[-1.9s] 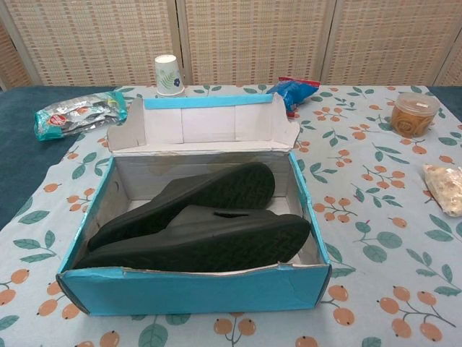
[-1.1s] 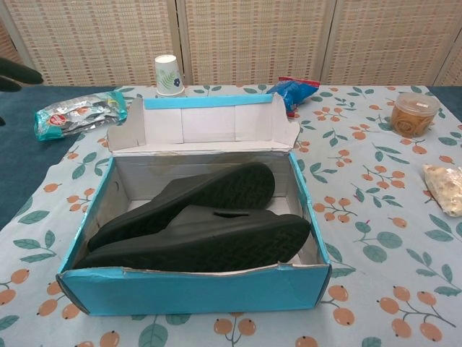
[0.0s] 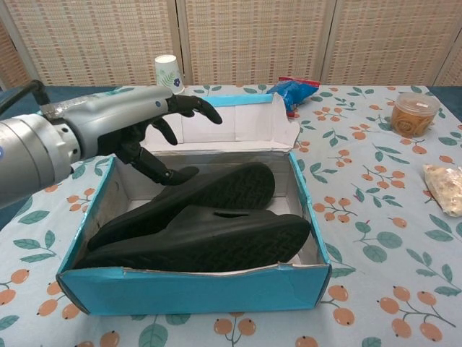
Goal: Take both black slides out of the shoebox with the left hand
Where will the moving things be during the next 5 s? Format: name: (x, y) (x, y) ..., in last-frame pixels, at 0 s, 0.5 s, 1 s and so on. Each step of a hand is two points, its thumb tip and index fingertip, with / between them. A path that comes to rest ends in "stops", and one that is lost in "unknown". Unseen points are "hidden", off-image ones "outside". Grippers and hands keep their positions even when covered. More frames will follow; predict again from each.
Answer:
black slide sandal: (183, 204) (183, 204) (183, 204) (175, 210) (179, 208) (174, 164) (121, 78) (45, 64) (25, 112) (29, 149) (38, 155)
black slide sandal: (198, 244) (198, 244) (198, 247) (188, 255) (190, 266) (194, 270) (198, 268) stops
turquoise cardboard shoebox: (197, 213) (197, 213) (197, 213) (187, 221) (191, 228) (195, 233) stops
left robot hand: (197, 170)/(220, 122) (217, 188)/(238, 148) (207, 206)/(224, 168) (199, 214)/(212, 181) (208, 203)/(222, 173) (201, 147)/(216, 117) (140, 55)/(153, 23) (59, 47)/(67, 22) (29, 104)/(39, 81) (26, 154)/(42, 119) (14, 161)/(39, 104)

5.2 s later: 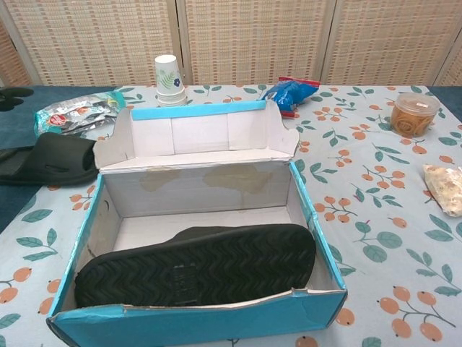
black slide sandal: (198, 268) (198, 268) (198, 268) (198, 268) (197, 269) (196, 270) (190, 280) (186, 287) (201, 250) (204, 200) (200, 203)
turquoise cardboard shoebox: (199, 233) (199, 233) (199, 233) (199, 233) (198, 233) (197, 234) (189, 244) (181, 253) (193, 236) (189, 212) (185, 213)
left robot hand: (0, 155)/(32, 92) (4, 118)/(48, 55) (107, 230)/(178, 171) (175, 257)/(235, 193) (193, 273)/(240, 218) (187, 280)/(234, 223) (179, 281)/(223, 231) (177, 277)/(214, 244) (191, 238)/(225, 211) (186, 194)/(221, 163) (178, 197)/(209, 165)

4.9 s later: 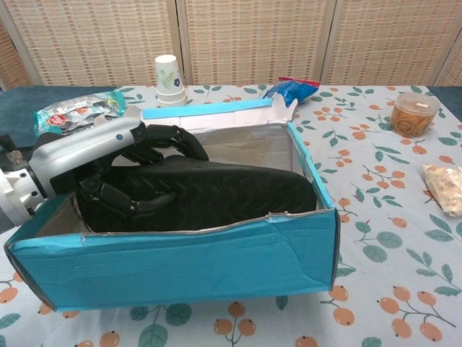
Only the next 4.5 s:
black slide sandal: (196, 201) (217, 213) (208, 174) (134, 55) (25, 69) (4, 106) (9, 162) (4, 190) (3, 196) (6, 188)
turquoise cardboard shoebox: (182, 209) (199, 231) (188, 244) stops
left robot hand: (175, 195)/(206, 163) (191, 206)/(223, 172) (177, 161)/(209, 127) (105, 51)/(132, 2) outside outside outside outside outside outside
right robot hand: outside (447, 254)/(346, 130) (443, 281)/(340, 169) outside outside outside outside outside outside outside

